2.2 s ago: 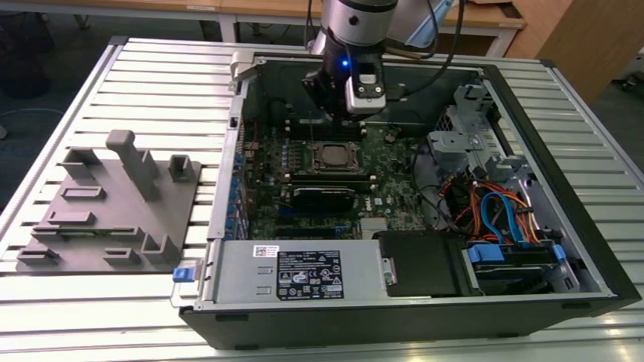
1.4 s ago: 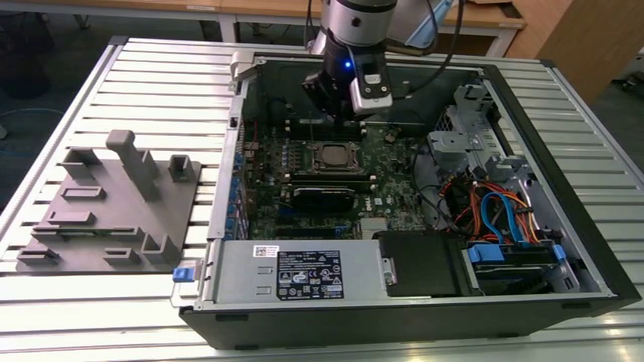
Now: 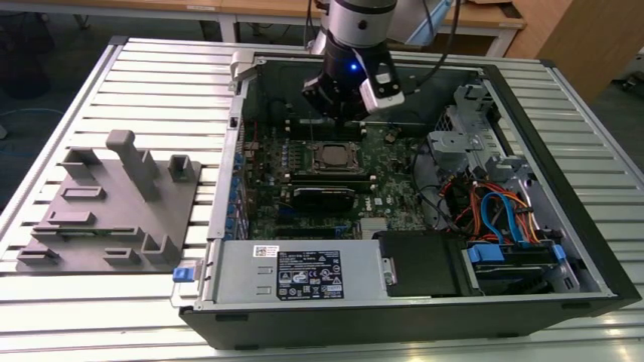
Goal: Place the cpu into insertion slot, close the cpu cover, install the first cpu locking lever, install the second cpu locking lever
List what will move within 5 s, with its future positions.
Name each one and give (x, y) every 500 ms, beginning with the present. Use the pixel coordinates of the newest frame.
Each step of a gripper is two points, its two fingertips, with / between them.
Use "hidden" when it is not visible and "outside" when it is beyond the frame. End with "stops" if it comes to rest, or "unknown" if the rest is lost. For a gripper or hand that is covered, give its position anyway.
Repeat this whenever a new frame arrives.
gripper: (337, 141)/(337, 141) (336, 142)/(336, 142) (334, 142)/(334, 142) (330, 142)/(330, 142) (324, 142)/(324, 142) (321, 142)/(321, 142) (318, 142)/(318, 142) (312, 143)/(312, 143) (308, 142)/(308, 142) (307, 140)/(307, 140) (306, 137)/(306, 137)

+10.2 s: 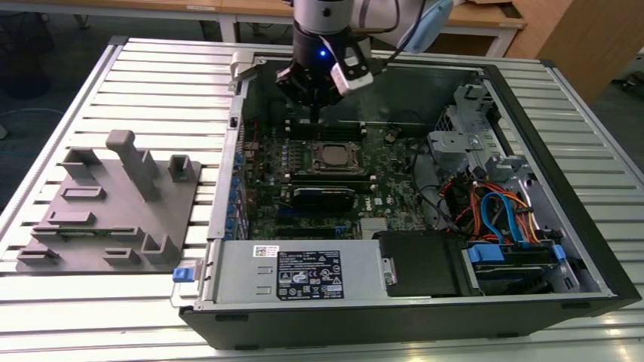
gripper: (313, 128)/(313, 128) (315, 128)/(315, 128) (317, 129)/(316, 129) (317, 129)/(317, 129) (318, 130)/(318, 130) (320, 129)/(319, 129) (321, 130)/(321, 130) (324, 132)/(324, 132) (326, 134)/(326, 134) stops

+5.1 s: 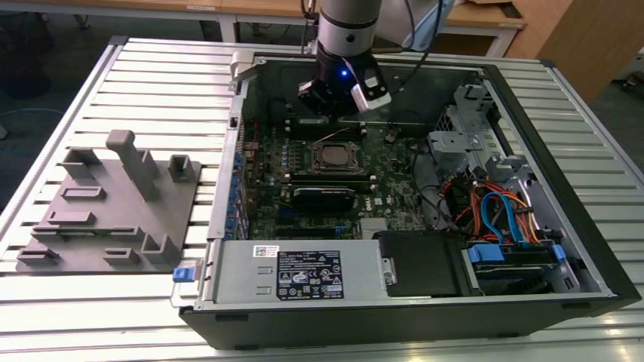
gripper: (331, 135)/(330, 135) (333, 136)/(332, 136) (335, 137)/(334, 137) (337, 137)/(336, 137) (338, 138)/(338, 138) (340, 139)/(340, 139) (341, 141)/(341, 141) (342, 142)/(341, 142) stops

